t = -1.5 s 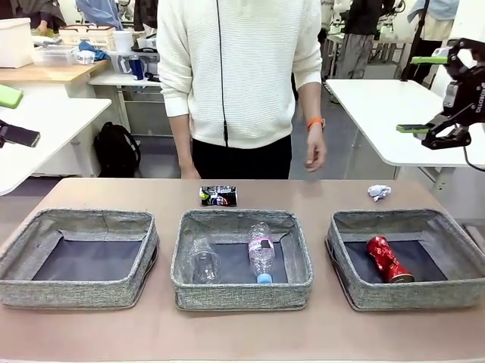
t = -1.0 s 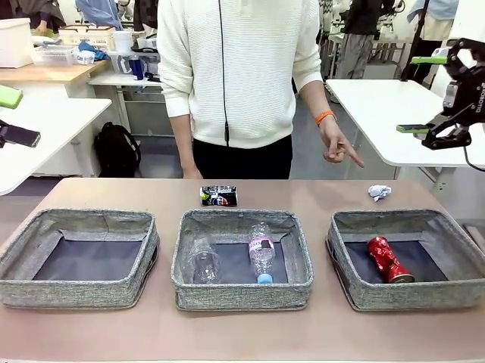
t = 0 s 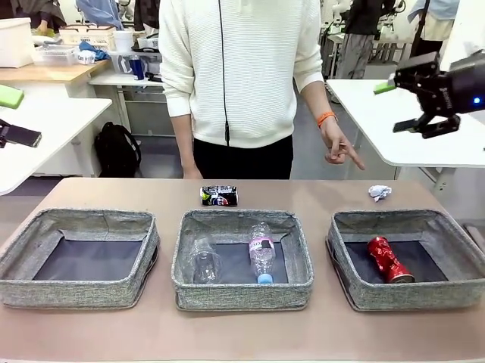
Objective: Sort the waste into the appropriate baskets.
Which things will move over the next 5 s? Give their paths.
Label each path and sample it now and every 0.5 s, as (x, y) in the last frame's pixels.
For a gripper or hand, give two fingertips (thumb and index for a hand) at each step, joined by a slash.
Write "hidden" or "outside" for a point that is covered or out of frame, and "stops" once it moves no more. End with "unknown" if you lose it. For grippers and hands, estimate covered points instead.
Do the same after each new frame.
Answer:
robot's right gripper: (389, 127)/(374, 89) (399, 130)/(380, 96) (427, 156)/(393, 144) (420, 170)/(389, 164) (407, 187)/(378, 179) (401, 200)/(373, 192) (400, 200)/(372, 192) (400, 195)/(372, 187) (397, 191)/(370, 183) stops

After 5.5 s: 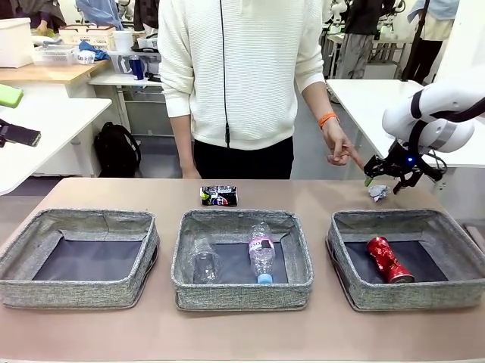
crumpled white paper: (378, 192) (378, 192) (377, 192) (376, 191) (384, 188) (420, 144) (402, 141) (378, 125) (291, 88) (229, 80) (230, 64)
hand on the left: (202, 186)/(193, 197) (202, 186)/(194, 197) (202, 186)/(194, 197) (202, 186)/(194, 197) (203, 186)/(195, 197) (197, 187)/(189, 197) (184, 186)/(177, 197) (184, 187)/(177, 197) (184, 187)/(177, 197) (201, 185)/(192, 196) (206, 186)/(198, 197)
hand on the right: (336, 160)/(366, 172) (336, 160)/(367, 172) (336, 160)/(367, 172) (337, 160)/(367, 172) (335, 162)/(365, 174) (289, 177)/(295, 182) (276, 187)/(282, 197) (275, 188)/(281, 198) (274, 188)/(279, 199) (283, 187)/(287, 198) (288, 187)/(292, 199)
robot's right gripper: (395, 192)/(368, 183) (387, 194)/(370, 188) (384, 194)/(373, 190) (379, 192)/(377, 191) (388, 189)/(386, 187) (418, 153)/(415, 150) (402, 144)/(399, 142) (379, 127)/(375, 124) (291, 91)/(285, 90) (232, 84)/(227, 82) (231, 77)/(226, 75)

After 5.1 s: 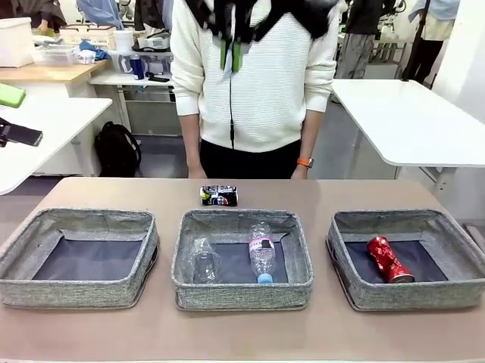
crumpled white paper: (230, 61) (238, 17) (236, 20) (236, 20) (236, 20) (236, 20) (236, 20) (225, 42) (169, 121) (105, 191) (100, 199)
hand on the left: (208, 186)/(199, 197) (208, 186)/(200, 197) (208, 185)/(200, 196) (211, 180)/(202, 190) (209, 163)/(200, 167) (161, 149)/(147, 157) (158, 155)/(129, 164) (157, 159)/(118, 169) stops
robot's left gripper: (22, 104)/(40, 138) (22, 104)/(40, 138) (22, 104)/(40, 138) (22, 104)/(40, 138) (22, 104)/(40, 138) (22, 104)/(40, 138) (22, 104)/(40, 138) (22, 104)/(40, 138) outside outside outside
robot's right gripper: (233, 60)/(227, 58) (239, 22)/(232, 20) (236, 27)/(230, 26) (236, 27)/(230, 26) (236, 27)/(229, 26) (236, 27)/(229, 26) (236, 27)/(229, 26) (235, 30)/(229, 28) (161, 139)/(155, 139) (98, 182)/(94, 183) (102, 194)/(97, 196)

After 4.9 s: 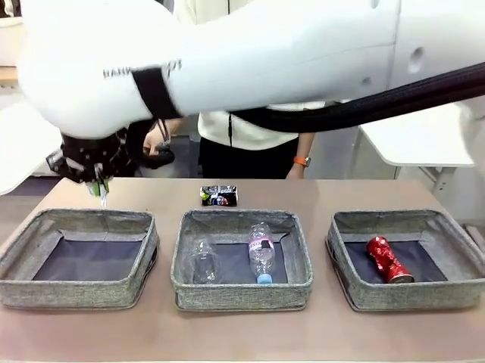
crumpled white paper: (99, 193) (102, 225) (107, 226) (108, 271) stops
hand on the left: (155, 159)/(117, 169) outside outside outside (167, 160)/(154, 166) (188, 185)/(180, 196) (181, 185)/(174, 196) (186, 185)/(179, 196) (196, 185)/(188, 196) (203, 185)/(195, 196) (204, 185)/(196, 196)
hand on the right: (286, 186)/(290, 197) (285, 186)/(289, 197) (283, 186)/(288, 197) (281, 186)/(286, 197) (274, 186)/(280, 197) (266, 186)/(271, 197) outside (271, 185)/(277, 197) (275, 185)/(281, 197) (279, 185)/(285, 197) (281, 185)/(286, 197)
robot's left gripper: outside outside outside outside outside outside outside outside (51, 125)/(56, 163) (78, 154)/(86, 194) (74, 163)/(83, 203)
robot's right gripper: (101, 187)/(96, 188) (105, 219)/(99, 222) (110, 206)/(88, 213) (118, 198)/(74, 211) (129, 182)/(82, 194) (238, 168)/(187, 173) (278, 196)/(228, 198) (296, 193)/(252, 180) (348, 173)/(341, 135) (418, 183)/(437, 138) (413, 181)/(431, 138)

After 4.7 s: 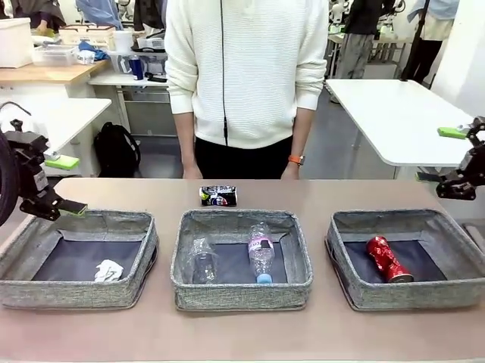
hand on the left: (204, 185)/(196, 196) (204, 185)/(196, 196) (207, 181)/(199, 191) (222, 160)/(212, 167) (230, 145)/(222, 152) (225, 149)/(219, 163) stops
robot's left gripper: (74, 168)/(83, 208) (74, 162)/(83, 202) (74, 162)/(83, 202) (74, 162)/(83, 202) (74, 162)/(83, 202) (74, 162)/(83, 202) (74, 162)/(83, 202) (95, 164)/(94, 192) (164, 161)/(153, 155) (195, 180)/(196, 151) (201, 185)/(203, 155)

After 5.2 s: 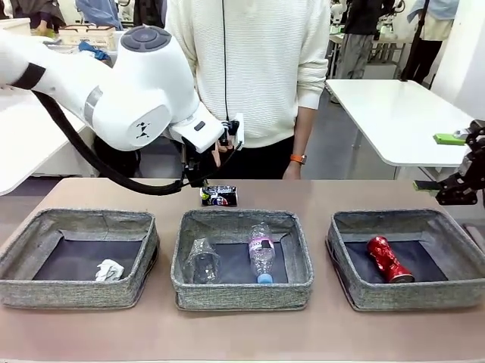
black Pepsi can: (219, 196) (219, 196) (219, 196) (219, 196) (219, 196) (219, 196) (219, 196) (219, 196) (220, 198) (223, 186) (241, 165)
hand on the left: (226, 150)/(219, 166) (226, 150)/(219, 166) (226, 150)/(220, 166) (226, 150)/(221, 166) (227, 151)/(221, 167) (227, 152)/(222, 168) (227, 152)/(222, 169) (227, 153)/(223, 169) (227, 153)/(223, 169) (213, 170)/(206, 182) (190, 183)/(182, 193)
robot's left gripper: (202, 185)/(203, 155) (199, 179)/(198, 155) (194, 173)/(197, 151) (195, 179)/(197, 161) (201, 193)/(203, 177) (211, 207)/(214, 193) (215, 204)/(215, 200) (216, 201)/(216, 201) (216, 204)/(217, 198) (221, 199)/(221, 192) (247, 169)/(236, 165)

